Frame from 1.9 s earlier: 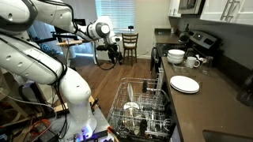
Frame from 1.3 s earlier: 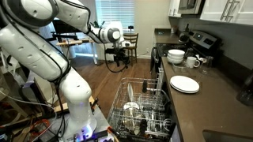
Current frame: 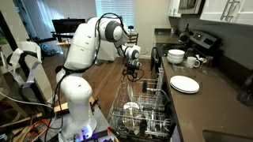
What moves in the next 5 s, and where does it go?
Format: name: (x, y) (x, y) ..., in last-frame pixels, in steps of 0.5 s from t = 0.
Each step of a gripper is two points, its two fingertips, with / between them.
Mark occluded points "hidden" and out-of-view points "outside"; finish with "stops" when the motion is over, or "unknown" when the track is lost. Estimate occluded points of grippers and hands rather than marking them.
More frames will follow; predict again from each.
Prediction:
white plate: (130, 92) (130, 92) (130, 92) (130, 92) (130, 92) (131, 92) (130, 92) (130, 90) (130, 87) (132, 83) (136, 80)
gripper: (132, 82)/(124, 79) (132, 83)/(124, 81) (133, 86)/(126, 83) (131, 87)/(128, 86) (130, 87)/(130, 86) (131, 86)/(130, 86) (130, 85)/(130, 85) (130, 84)/(130, 84) (130, 80)/(130, 80) (130, 75)/(129, 75) (132, 74)/(131, 74)

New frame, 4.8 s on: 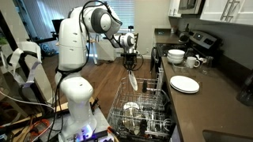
white plate: (133, 80) (140, 79) (145, 78) (145, 75) (144, 72) (146, 71) (148, 70) (156, 70) (157, 73) (158, 75) (161, 77)
gripper: (130, 74)/(130, 74) (135, 74)/(134, 74) (139, 73)/(139, 73) (139, 70)/(138, 70) (138, 67)/(137, 68) (137, 68)/(137, 69) (140, 67)/(140, 68) (148, 66)/(147, 67) (150, 68)/(149, 68) (150, 74)/(150, 74) (152, 74)/(152, 74)

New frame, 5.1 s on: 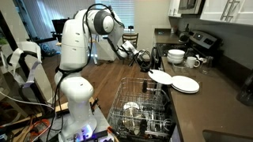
white plate: (161, 77) (166, 73) (172, 74) (175, 75) (178, 78) (181, 79) (183, 80) (184, 81) stops
gripper: (153, 73)/(152, 74) (157, 70)/(157, 70) (163, 70)/(162, 71) (166, 71)/(165, 72) (169, 74)/(169, 74) (171, 75)/(171, 76) (174, 75)/(174, 76) (175, 76)/(174, 77) (174, 77)/(173, 78) (173, 78)/(170, 79) (174, 77)/(170, 79)

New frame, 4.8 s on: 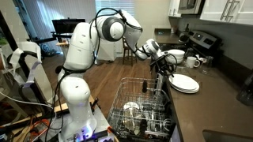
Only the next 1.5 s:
gripper: (174, 77)/(170, 79) (173, 77)/(168, 79) (173, 77)/(166, 79) (166, 69)/(157, 74)

